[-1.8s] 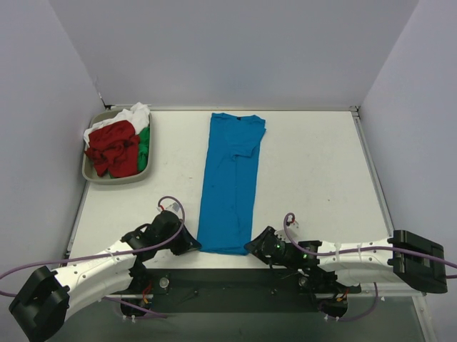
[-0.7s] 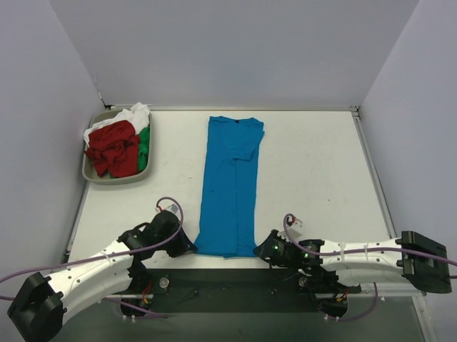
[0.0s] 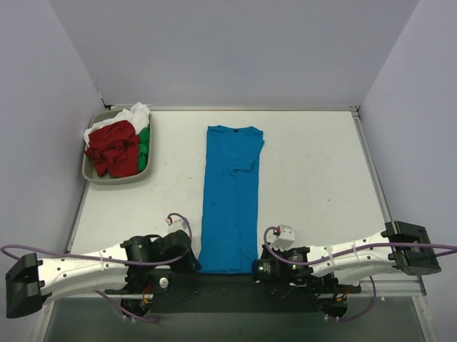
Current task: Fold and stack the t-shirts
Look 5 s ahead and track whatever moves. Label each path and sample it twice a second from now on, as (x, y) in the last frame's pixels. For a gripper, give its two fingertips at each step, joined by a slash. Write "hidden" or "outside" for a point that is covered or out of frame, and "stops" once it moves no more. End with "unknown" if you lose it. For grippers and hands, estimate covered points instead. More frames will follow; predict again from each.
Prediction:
blue t-shirt: (231, 199) (232, 192) (233, 187) (233, 182) (234, 176) (234, 175) (234, 173) stops
left gripper: (199, 271)/(201, 267) (203, 252)/(205, 249) (204, 236)/(206, 233) (205, 219)/(206, 216) (206, 203)/(207, 200) (207, 196)/(207, 193) (208, 189)/(208, 186) (208, 183)/(209, 179) (218, 160)/(210, 137) (217, 189)/(204, 166) (222, 204)/(201, 184)
right gripper: (253, 265)/(254, 269) (258, 253)/(258, 257) (258, 235)/(258, 238) (257, 216)/(258, 220) (257, 198)/(258, 202) (255, 189)/(256, 193) (254, 183)/(255, 186) (252, 173)/(253, 178) (252, 147)/(250, 168) (243, 158)/(242, 180) (239, 161)/(239, 184)

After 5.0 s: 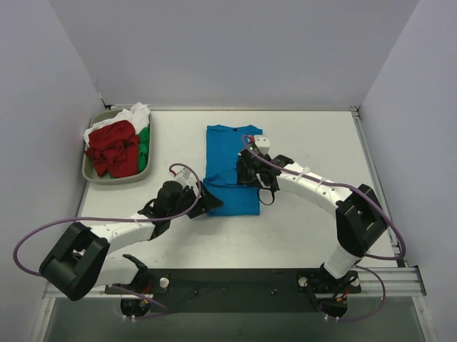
left gripper: (223, 204)/(201, 185) (225, 207)/(203, 189) (227, 210)/(204, 193) (229, 213)/(204, 194) (228, 213)/(203, 195) (227, 214)/(202, 195) (227, 214)/(202, 195) (227, 214)/(202, 195) (227, 215)/(202, 195) (242, 199)/(217, 177) (239, 197)/(219, 174)
right gripper: (239, 161)/(239, 184) (242, 159)/(242, 183) (244, 157)/(243, 182) (238, 159)/(237, 185) (226, 162)/(225, 190) (220, 160)/(220, 188) (217, 161)/(216, 188) (219, 154)/(218, 181) (228, 144)/(226, 171) (235, 147)/(233, 176) (248, 158)/(245, 187)

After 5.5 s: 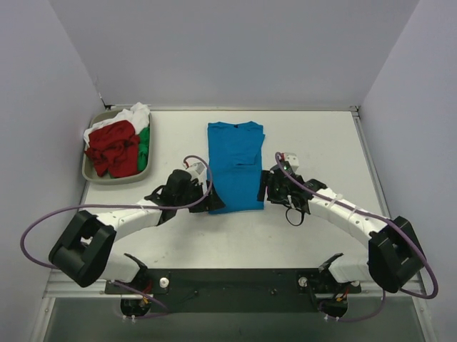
blue t-shirt: (236, 167) (236, 167) (236, 167) (236, 167) (235, 168) (235, 168) (235, 168) (235, 168) (234, 171) (237, 189) (239, 194)
left gripper: (225, 206)/(210, 183) (220, 211)/(204, 189) (219, 210)/(205, 196) (213, 214)/(211, 211) (212, 215)/(211, 212) (212, 215)/(211, 212) (213, 215)/(211, 212) (213, 215)/(211, 212) (212, 217)/(210, 214) (209, 235)/(208, 232) (207, 236)/(207, 233)
right gripper: (264, 172)/(260, 200) (269, 178)/(264, 206) (270, 179)/(265, 208) (269, 178)/(263, 207) (269, 182)/(261, 209) (266, 188)/(259, 206) (263, 196)/(260, 207) (260, 204)/(261, 209) (255, 210)/(257, 214) (259, 232)/(261, 235) (259, 232)/(261, 236)

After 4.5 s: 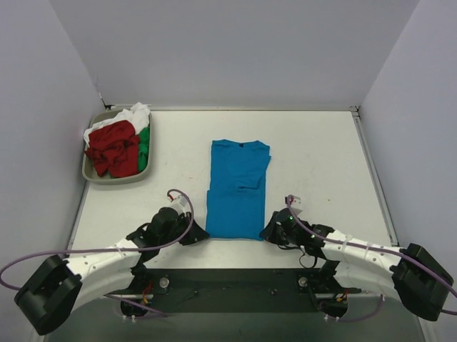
blue t-shirt: (238, 190) (239, 195) (241, 190) (243, 183) (244, 180) (244, 177) (243, 175) (242, 171) stops
left gripper: (208, 237)/(208, 234) (207, 236)/(207, 233) (210, 217)/(210, 214) (217, 192)/(217, 188) (223, 170)/(222, 167) (224, 159)/(224, 155) (223, 156)/(222, 153) (219, 158)/(208, 140) (224, 154)/(209, 131) (222, 168)/(211, 144) (220, 177)/(210, 152)
right gripper: (260, 234)/(261, 237) (259, 232)/(261, 236) (265, 215)/(267, 219) (271, 189)/(273, 192) (271, 165)/(272, 169) (268, 152)/(269, 156) (266, 149)/(267, 153) (264, 129)/(259, 148) (257, 118)/(250, 145) (244, 128)/(241, 156) (238, 142)/(238, 168)

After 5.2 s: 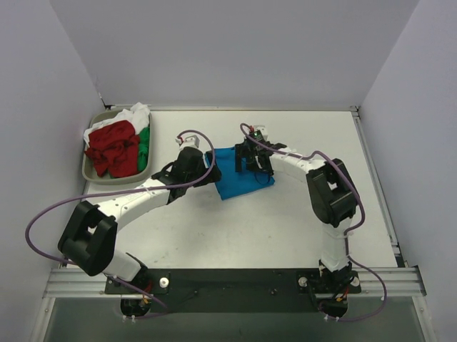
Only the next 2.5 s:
blue t-shirt: (241, 170) (238, 172) (238, 178) (239, 184) (240, 190) (241, 192)
left gripper: (221, 177)/(211, 152) (216, 180)/(206, 155) (213, 182)/(200, 158) (212, 184)/(199, 160) (211, 186)/(199, 162) (211, 188)/(199, 164)
right gripper: (238, 145)/(239, 171) (228, 153)/(230, 179) (228, 162)/(230, 185) (228, 167)/(229, 190) (226, 171)/(228, 194) (224, 171)/(226, 195)

